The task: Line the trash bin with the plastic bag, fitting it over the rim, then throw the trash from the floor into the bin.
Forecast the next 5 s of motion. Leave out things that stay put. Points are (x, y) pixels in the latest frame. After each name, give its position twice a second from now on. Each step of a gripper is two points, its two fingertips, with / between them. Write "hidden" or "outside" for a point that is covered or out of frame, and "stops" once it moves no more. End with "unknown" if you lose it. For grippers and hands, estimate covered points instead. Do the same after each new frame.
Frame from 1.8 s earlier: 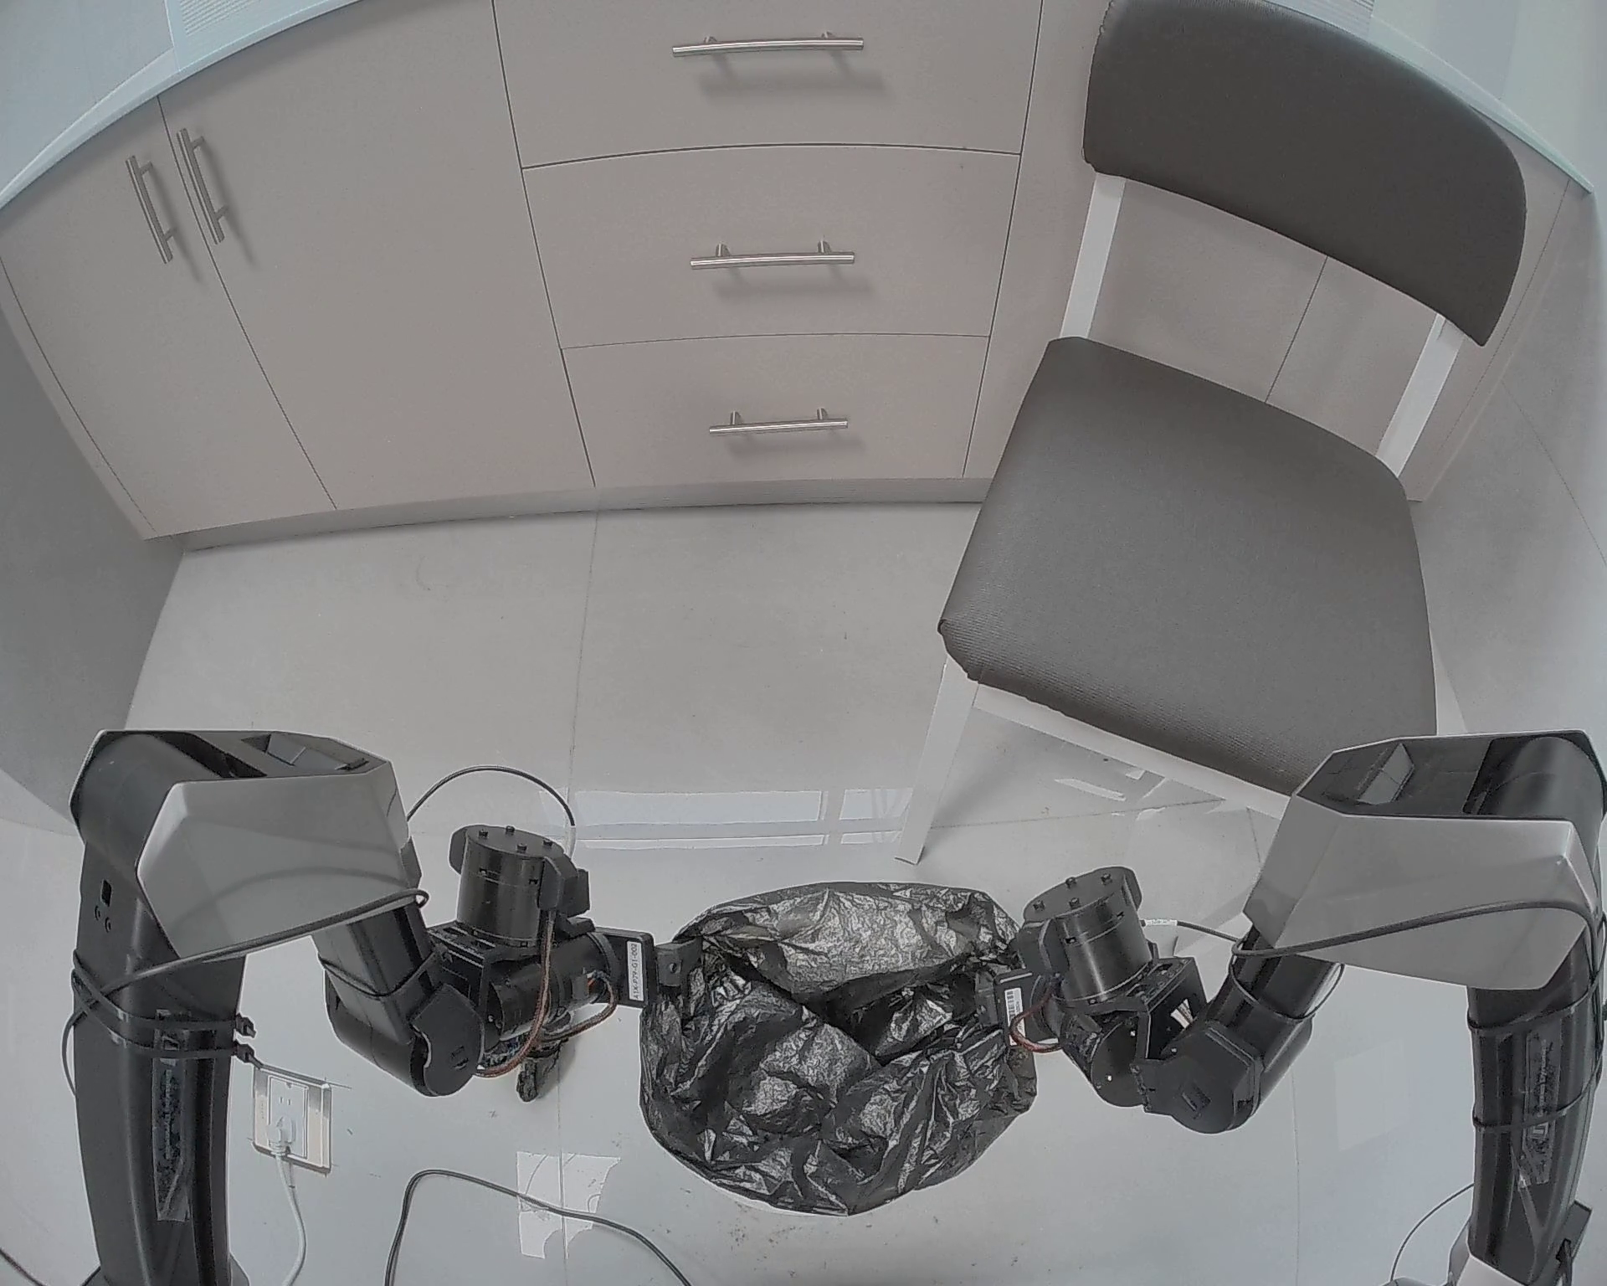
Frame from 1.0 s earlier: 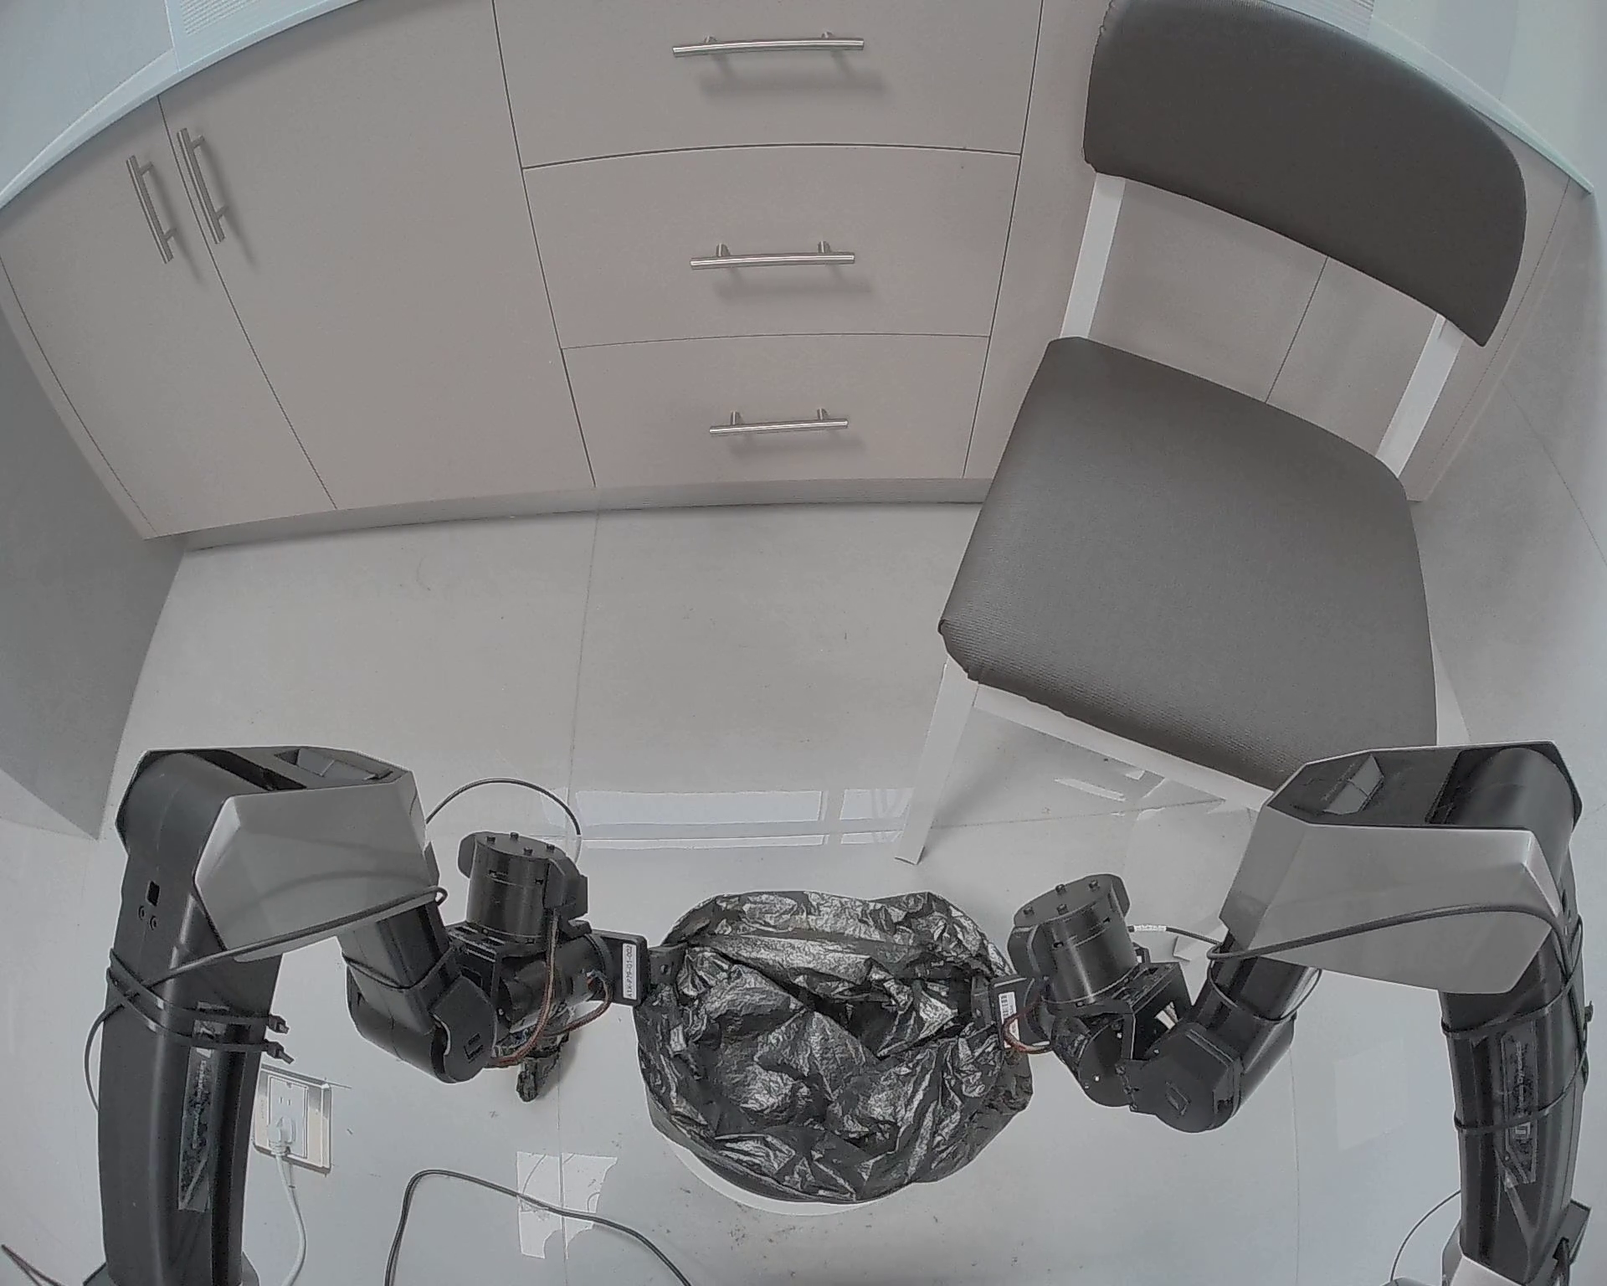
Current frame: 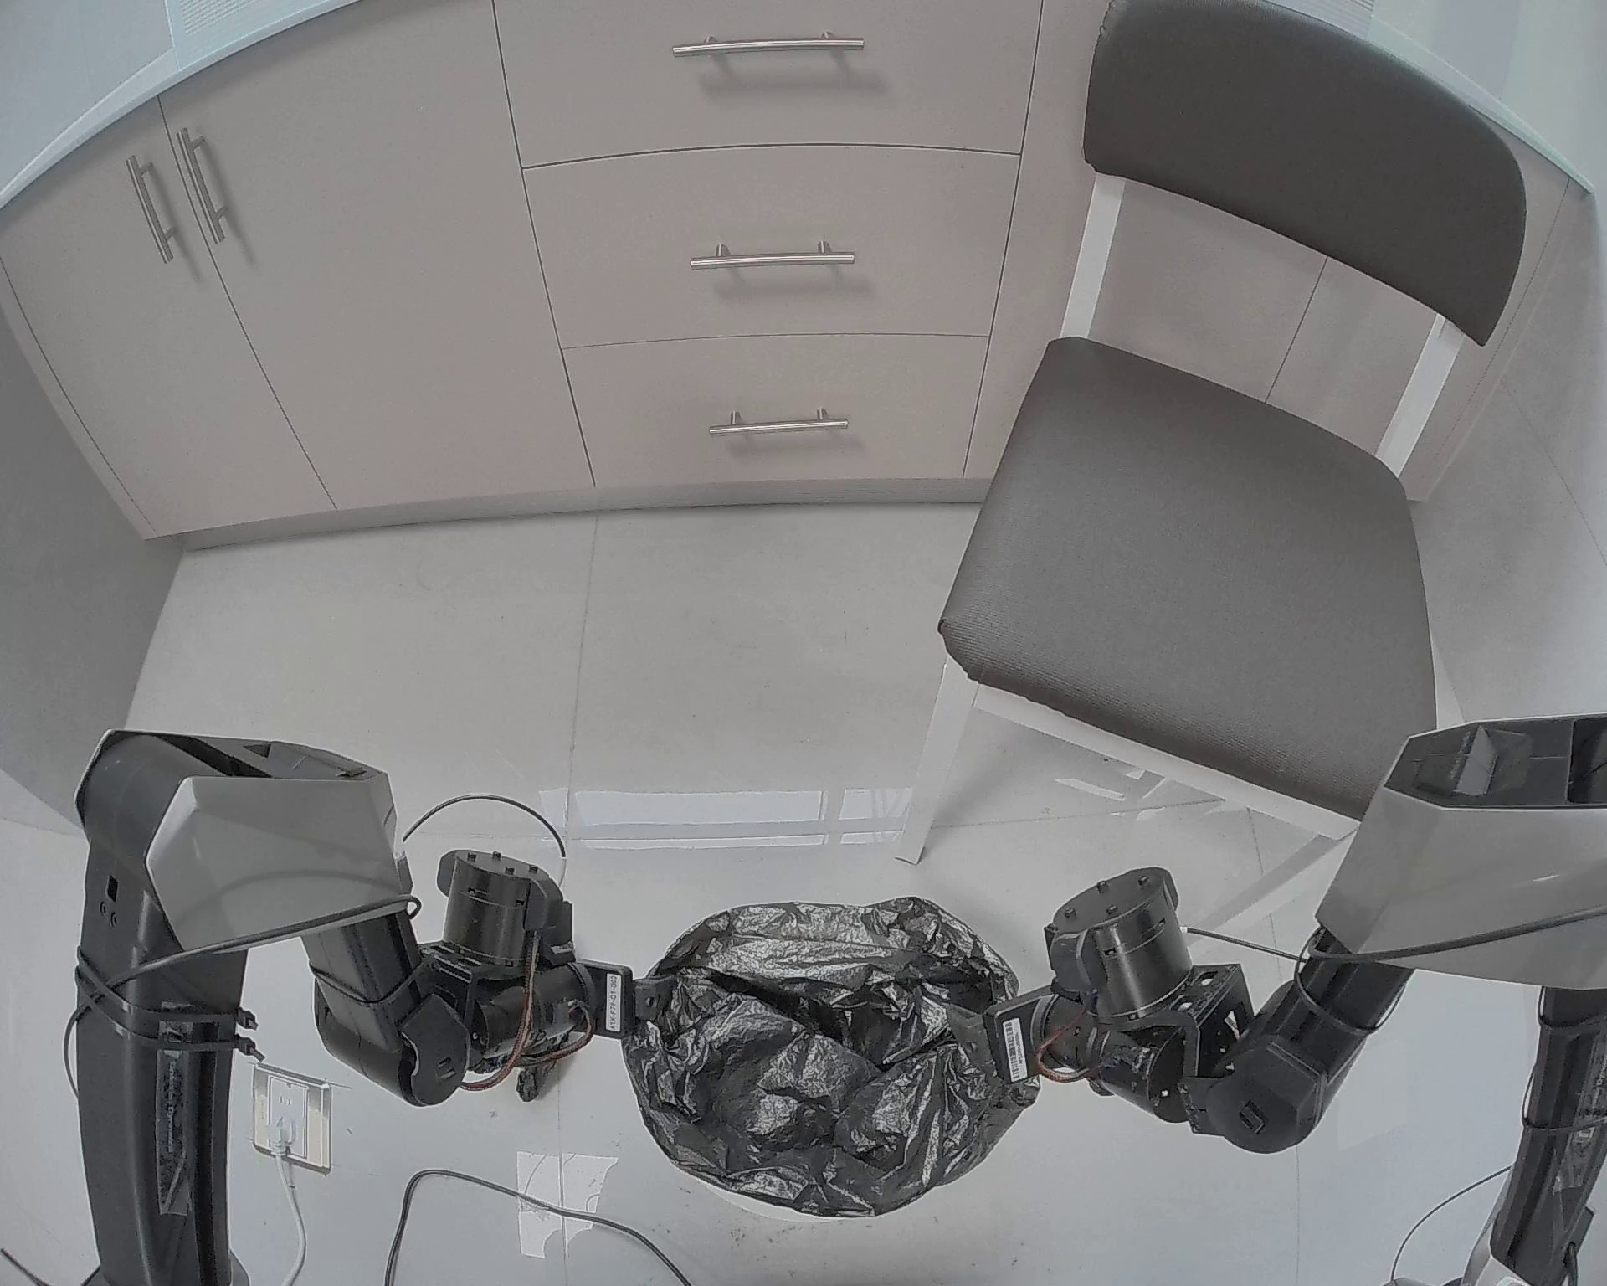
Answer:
robot's left gripper: (566, 967)/(672, 985) (570, 974)/(675, 992) (571, 978)/(675, 996) (581, 967)/(683, 982) (581, 970)/(683, 986) (581, 969)/(683, 985) (581, 969)/(683, 984) (581, 968)/(682, 980) (597, 1014)/(709, 1027) (605, 1064)/(722, 1100) (567, 1078)/(687, 1118)
robot's right gripper: (957, 1006)/(1077, 963) (858, 1102)/(984, 1023) (751, 1212)/(869, 1121) (708, 1207)/(819, 1123) (673, 1231)/(778, 1149) outside/(748, 1227) outside/(725, 1276) outside (629, 1186)/(761, 1108) (714, 1029)/(859, 973) (720, 1020)/(865, 965)

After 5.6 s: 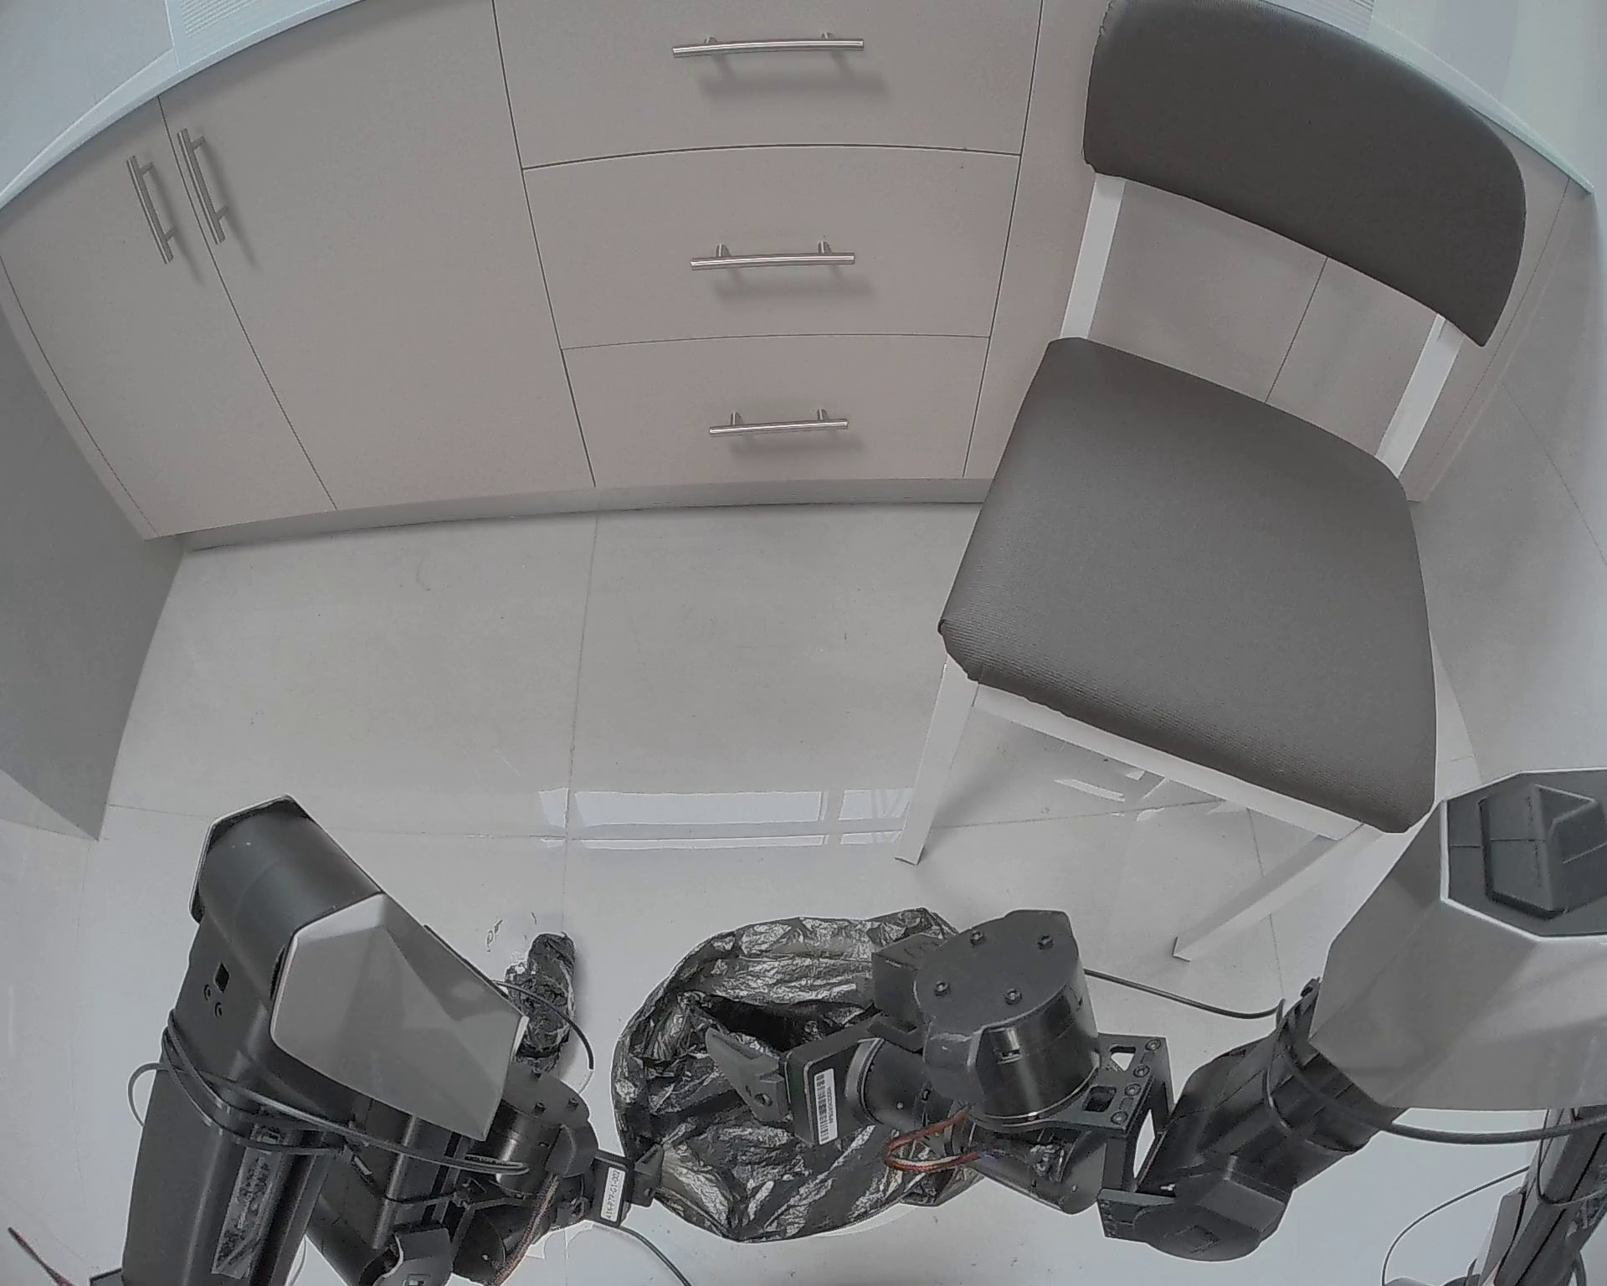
robot's left gripper: (534, 1117)/(655, 1158) (524, 1122)/(642, 1166) (515, 1161)/(629, 1211) (547, 1140)/(665, 1182) (552, 1140)/(669, 1182) (556, 1140)/(673, 1181) stops
robot's right gripper: (715, 1033)/(856, 979) (729, 1068)/(865, 1013) (733, 1086)/(866, 1029) (774, 1104)/(906, 1044) (848, 1061)/(980, 989) (917, 1021)/(1040, 959) (952, 1016)/(1070, 957) (899, 1070)/(1009, 987) (868, 1080)/(982, 995) (852, 1096)/(974, 1028) (868, 1076)/(995, 1013)

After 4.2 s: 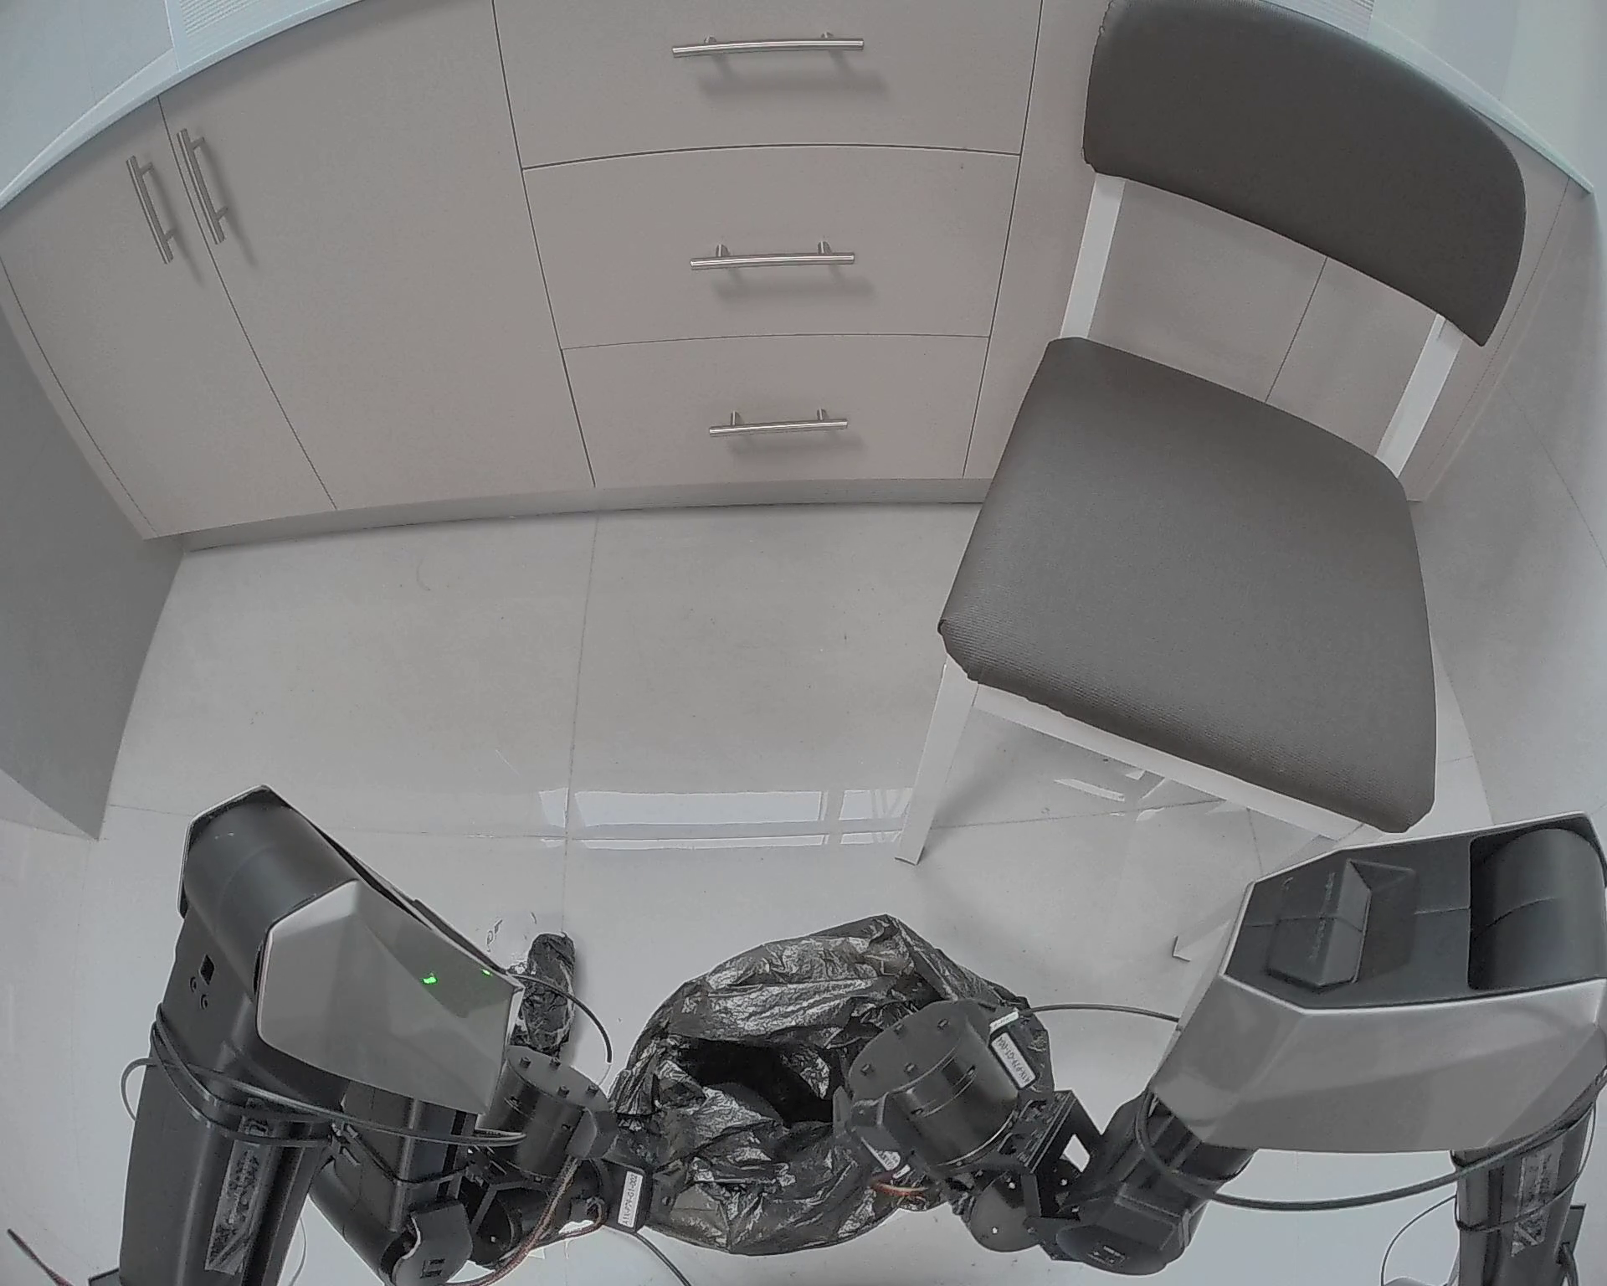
robot's right gripper: (847, 1085)/(963, 1004) (863, 1076)/(988, 1014) (870, 1098)/(997, 1029) (862, 1097)/(989, 1035) (865, 1087)/(990, 1029) (908, 1081)/(967, 1053) (958, 1078)/(964, 1075) (999, 1104)/(1004, 1102) (982, 1117)/(991, 1112) (918, 1135)/(1038, 1075) (946, 1090)/(1067, 1037)

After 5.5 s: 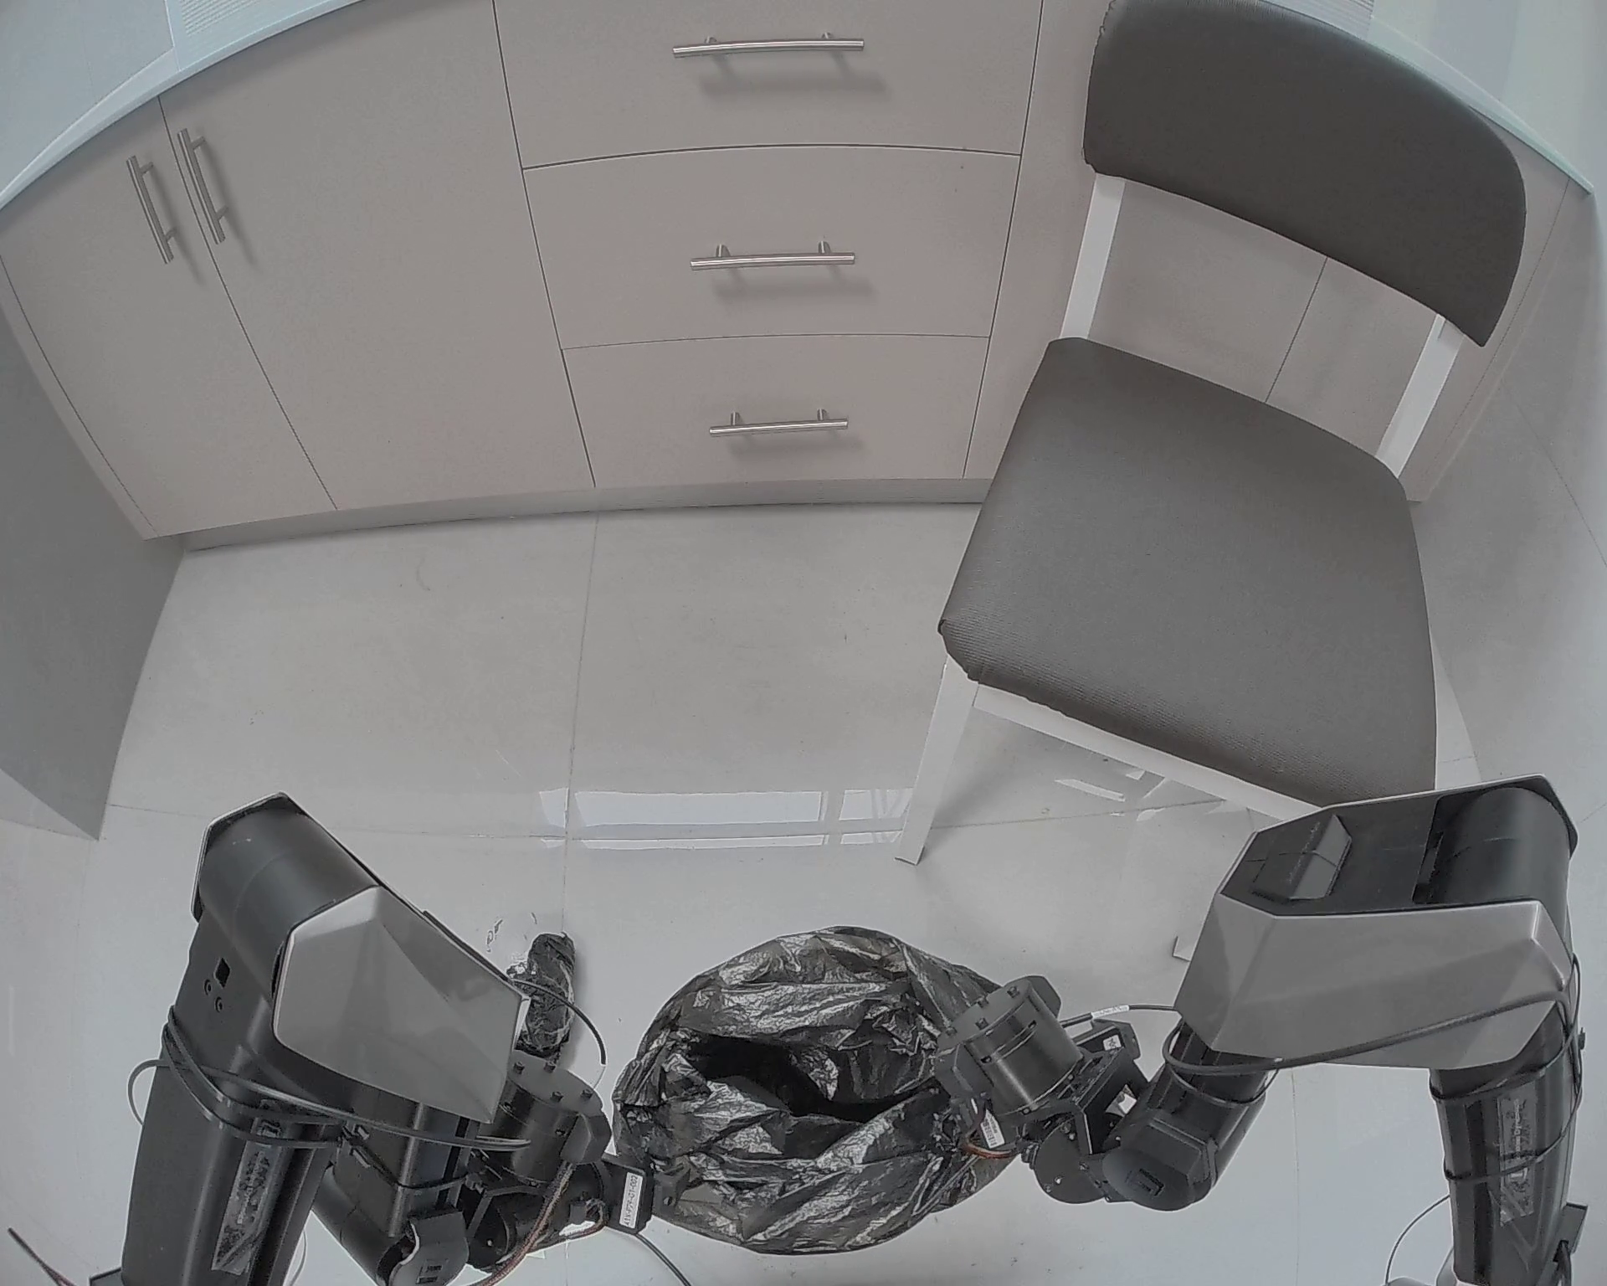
black plastic bag: (829, 1090) (843, 1088) (861, 1097) (880, 1109) (899, 1120) stops
white trash bin: (826, 1095) (841, 1095) (859, 1104) (878, 1114) (896, 1125) stops
robot's right gripper: (975, 1073)/(1093, 1023) (989, 1072)/(1104, 1023) (990, 1037)/(1104, 992) (978, 1026)/(1094, 982) (933, 1045)/(1055, 990) (923, 979)/(1046, 931) (937, 949)/(1060, 907) (956, 935)/(1074, 899) stops

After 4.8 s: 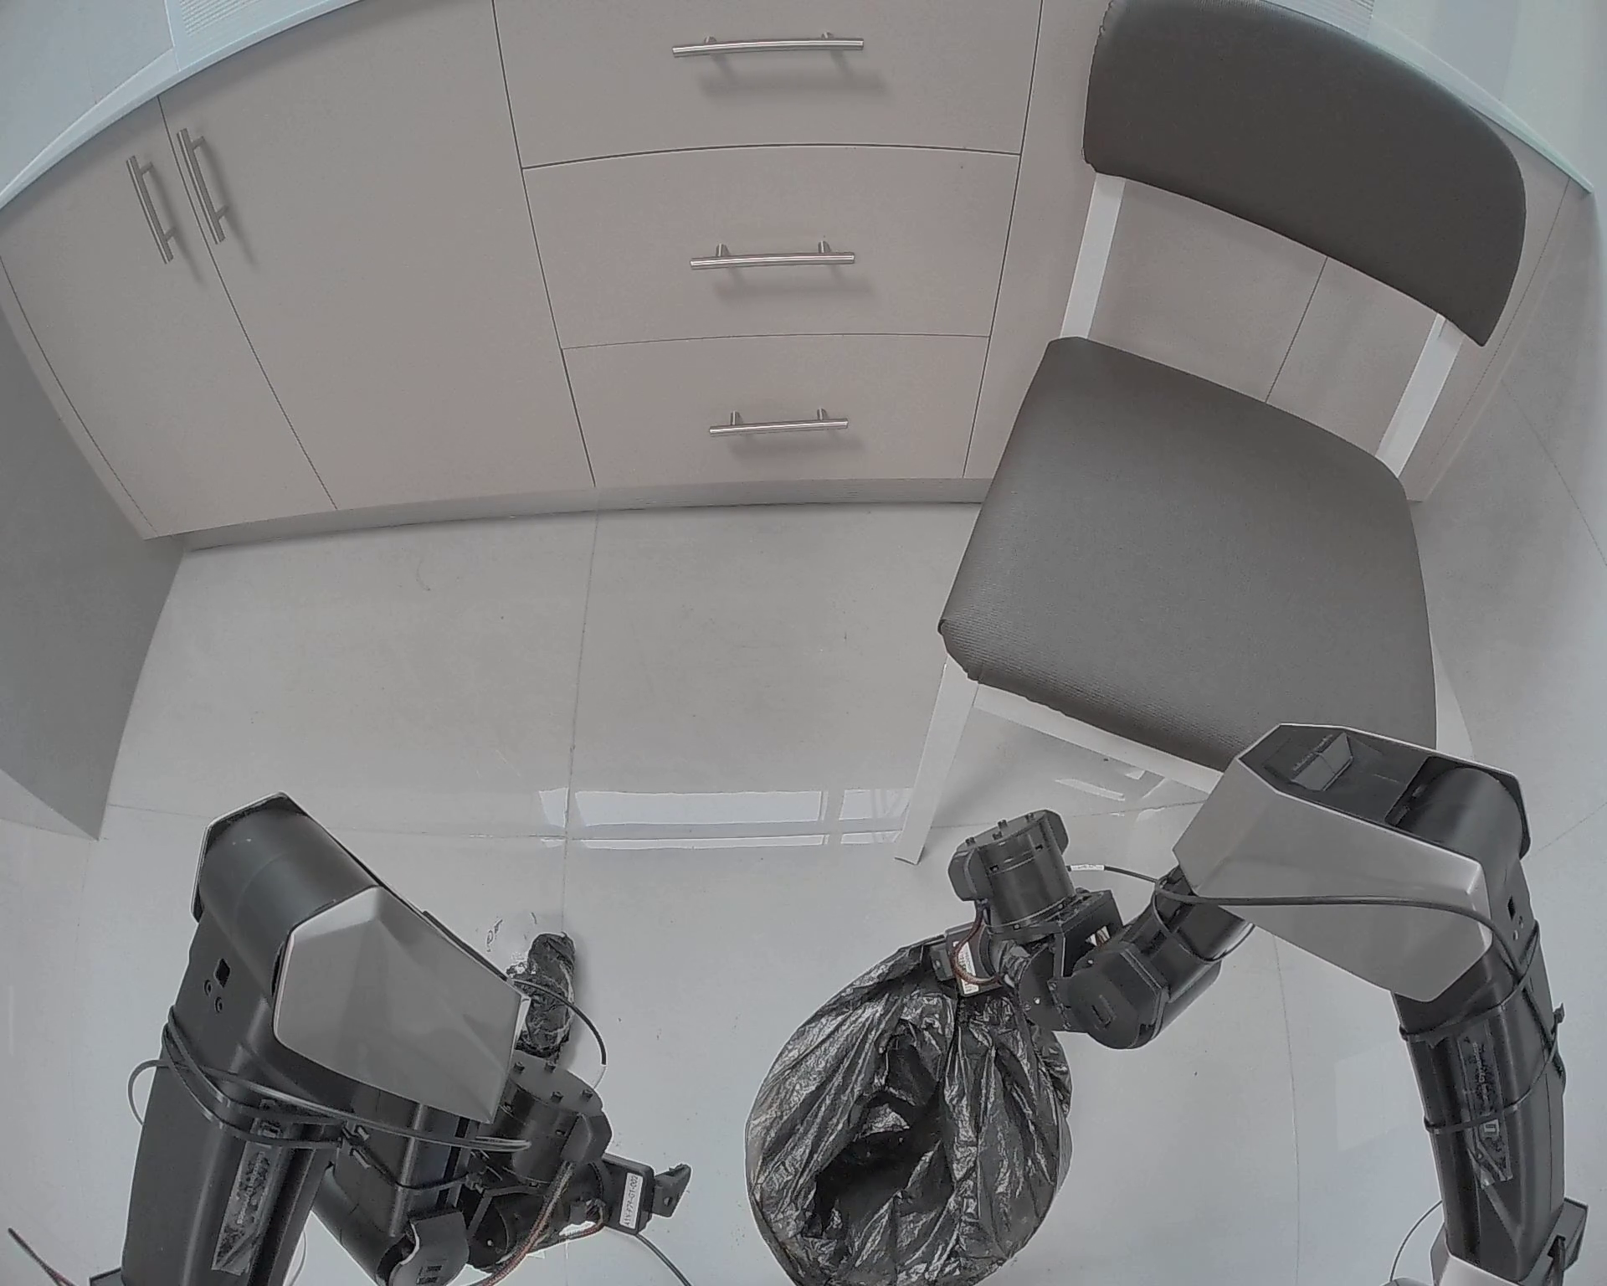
robot's right gripper: (949, 935)/(1059, 901) (965, 960)/(1081, 909) (975, 980)/(1092, 927) (1008, 993)/(1123, 940) (1024, 939)/(1139, 894) (1044, 949)/(1157, 903) (1074, 941)/(1182, 898) (1058, 964)/(1163, 923) (1052, 954)/(1157, 916) (1006, 939)/(1119, 907) (1022, 1042)/(1128, 1006)

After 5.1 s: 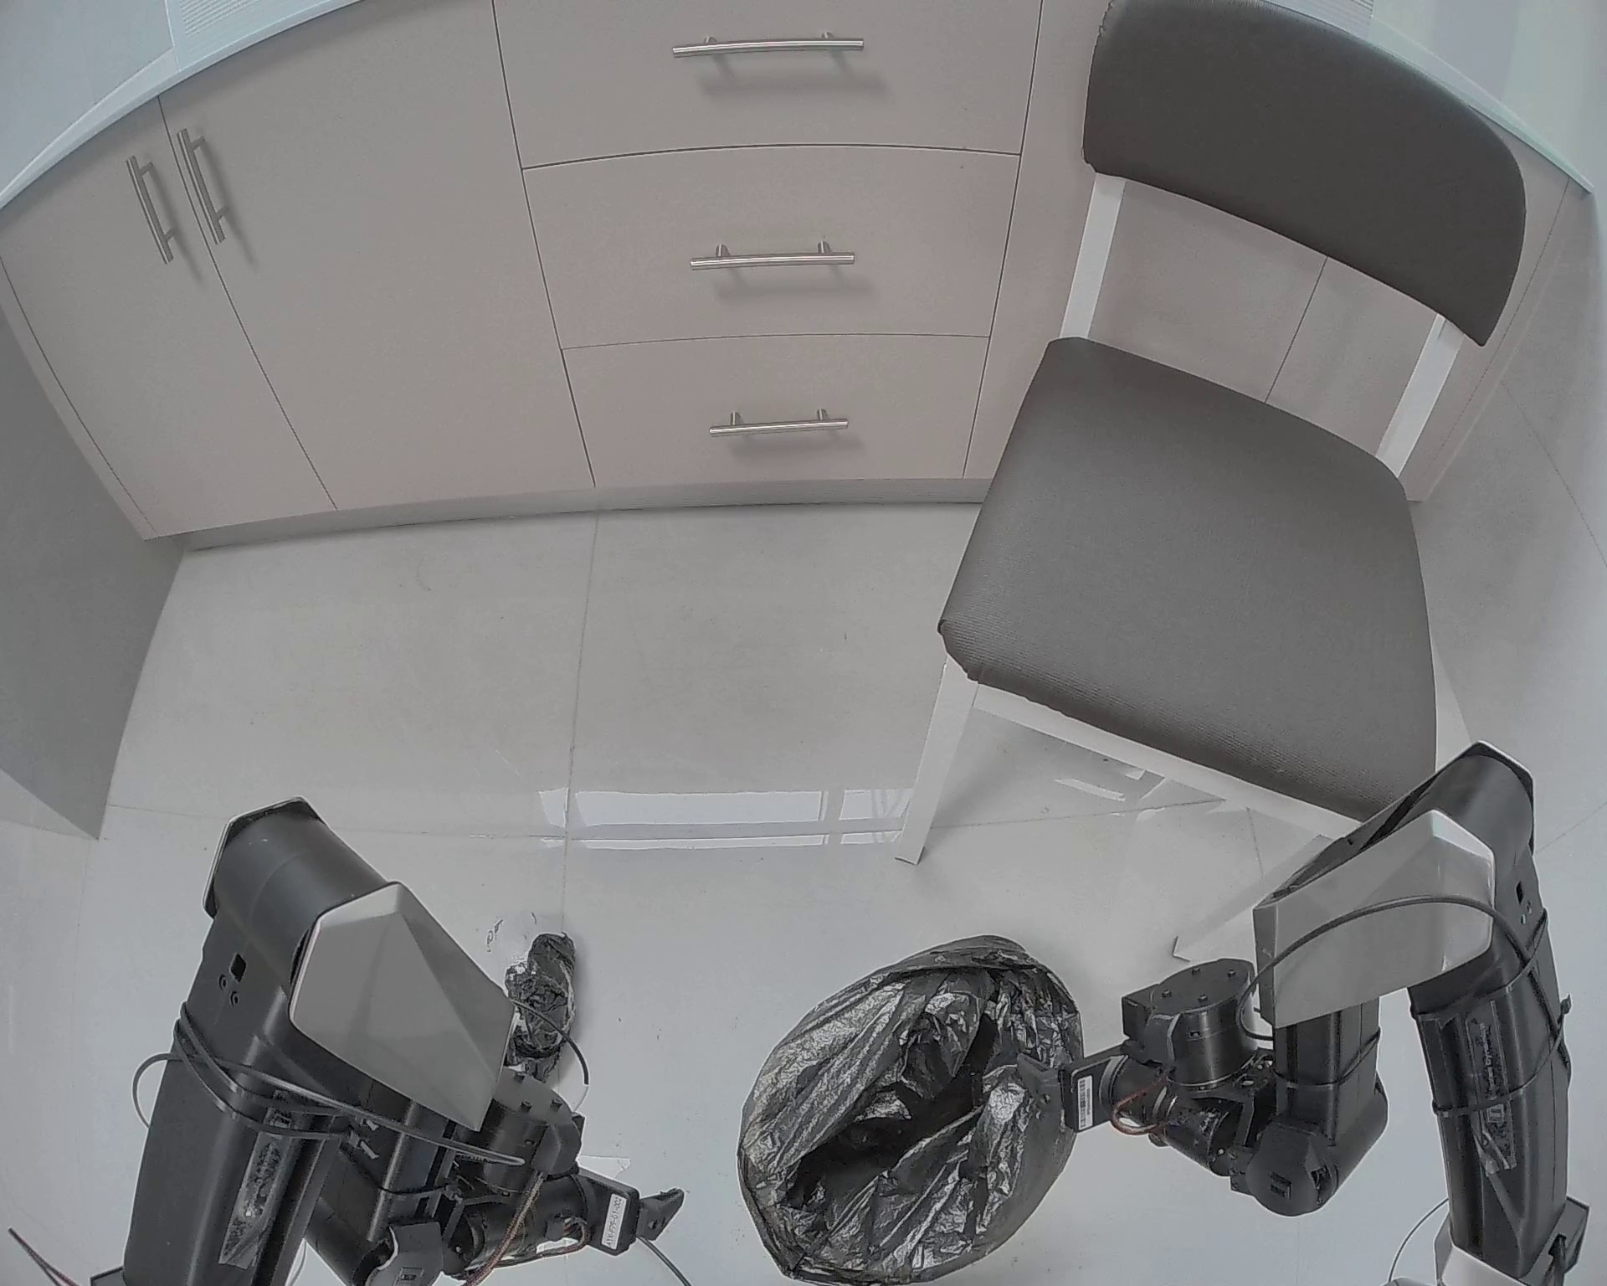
crumpled black plastic trash: (532, 1010) (532, 1010) (532, 1010) (532, 1010) (532, 1010) (532, 1010) (532, 1010) (532, 1010) (536, 1016) (545, 1030) (554, 1044)
robot's left gripper: (562, 1157)/(675, 1201) (561, 1156)/(674, 1201) (562, 1156)/(675, 1201) (562, 1157)/(674, 1202) (559, 1133)/(671, 1178) (439, 951)/(557, 994) (352, 824)/(456, 840) (373, 783)/(467, 787) (433, 781)/(522, 765) (499, 905)/(586, 891) (512, 1005)/(601, 995)
robot's right gripper: (1028, 1057)/(1134, 1019) (1034, 1064)/(1139, 1027) (1046, 1061)/(1153, 1024) (1020, 1105)/(1121, 1062) (1019, 1053)/(1120, 1013) (1022, 943)/(1124, 913) (1018, 940)/(1117, 920) (1020, 950)/(1117, 933) (1026, 953)/(1121, 938) stops

